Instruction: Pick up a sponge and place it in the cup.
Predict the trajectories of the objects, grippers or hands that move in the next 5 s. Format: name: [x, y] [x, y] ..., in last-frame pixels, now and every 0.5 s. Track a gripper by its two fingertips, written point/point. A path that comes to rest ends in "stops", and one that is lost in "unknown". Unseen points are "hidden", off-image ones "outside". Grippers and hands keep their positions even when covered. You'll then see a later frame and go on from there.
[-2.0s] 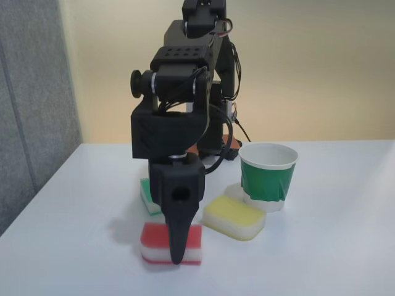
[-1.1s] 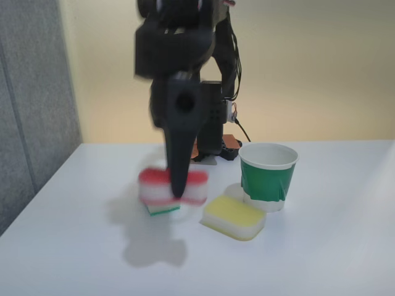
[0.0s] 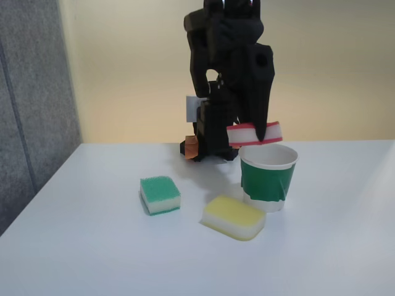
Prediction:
red and white sponge: [254, 134] [261, 134] [262, 126] [265, 147] [267, 169] [268, 173] stops
black robot gripper: [260, 141]/[251, 136] [270, 139]/[252, 136] [277, 129]/[251, 127] [252, 139]/[235, 136] [226, 149]/[220, 145] [212, 157]/[210, 152] [215, 171]/[214, 163] stops

